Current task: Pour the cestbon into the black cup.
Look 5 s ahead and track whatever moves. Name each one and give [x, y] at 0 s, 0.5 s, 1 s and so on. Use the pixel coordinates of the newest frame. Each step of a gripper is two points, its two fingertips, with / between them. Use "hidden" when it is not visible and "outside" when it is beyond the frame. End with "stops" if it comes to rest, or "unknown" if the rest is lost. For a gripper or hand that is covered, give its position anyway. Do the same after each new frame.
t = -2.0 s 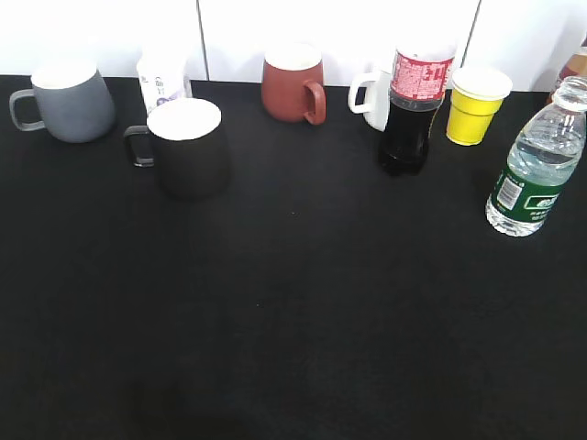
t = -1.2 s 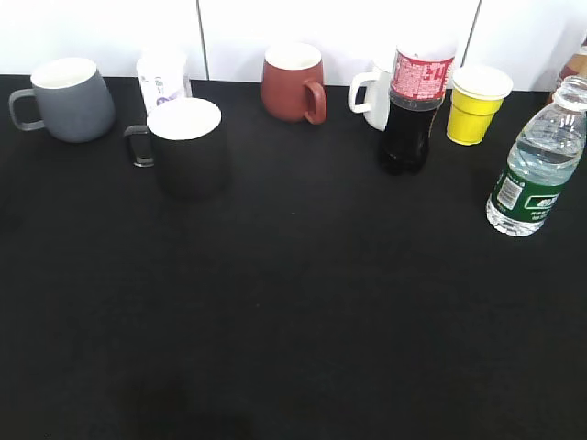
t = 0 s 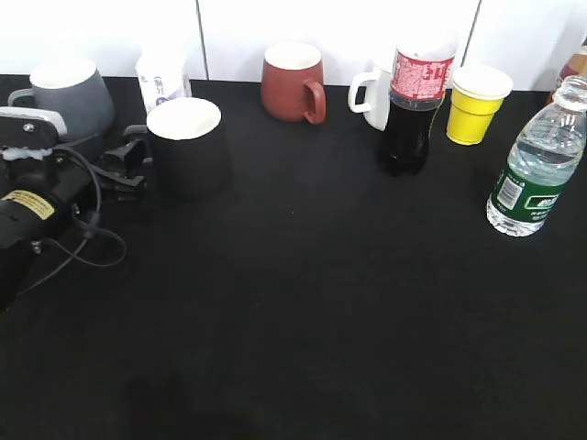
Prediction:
black cup: [184, 148] [191, 142] [188, 138] [222, 123] [227, 118] [227, 119] [230, 124] [374, 216] [428, 209] [425, 214] [425, 217]
green-labelled Cestbon water bottle: [538, 159] [538, 159] [538, 159] [538, 159] [539, 159] [539, 159] [539, 164] [525, 64] [529, 58] [527, 73] [525, 71]
robot's left gripper: [106, 145]/[140, 147] [153, 122]/[168, 125] [158, 110]/[160, 110] [201, 74]/[204, 75] [199, 72]/[202, 73] [200, 72]/[202, 73] [206, 78]/[209, 79] [352, 146]/[354, 148] [392, 133]/[394, 135] [390, 136]/[392, 138] [389, 139]/[391, 142]
robot's right gripper: outside outside outside outside [553, 212]/outside [513, 199]/[570, 197] [497, 178]/[536, 174] [468, 97]/[511, 55] [485, 77]/[516, 11] [491, 76]/[511, 10] [501, 66]/[516, 1]

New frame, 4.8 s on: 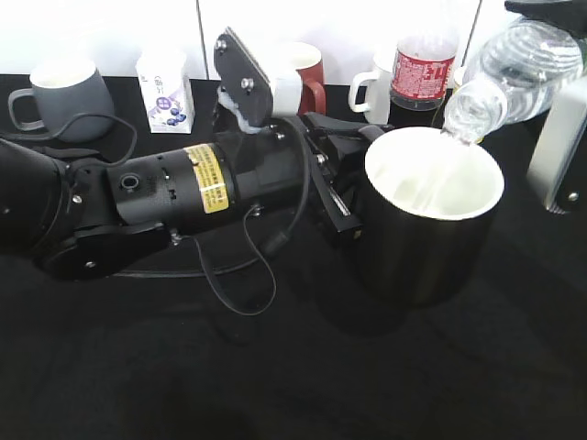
black cup: [425, 216] [422, 218] [350, 197] [279, 177] [207, 156] [211, 154] stops
green-labelled Cestbon water bottle: [526, 71] [523, 70] [530, 61] [536, 53] [543, 44] [545, 59] [540, 82] [522, 114] [504, 146] stops
robot's left gripper: [389, 139]/[391, 141] [389, 141]/[391, 144] [388, 139]/[390, 141] [263, 97]/[265, 98] [172, 126]/[174, 127] [166, 130]/[185, 133] [120, 100]/[142, 106] [112, 65]/[136, 74] [76, 142]/[102, 145] outside outside
robot's right gripper: [498, 70]/[515, 4] [508, 59]/outside [491, 53]/outside [505, 34]/[553, 23] [507, 33]/[555, 23] [507, 32]/[555, 23] [479, 127]/[522, 120] [469, 165]/[521, 160] [530, 183]/outside outside outside

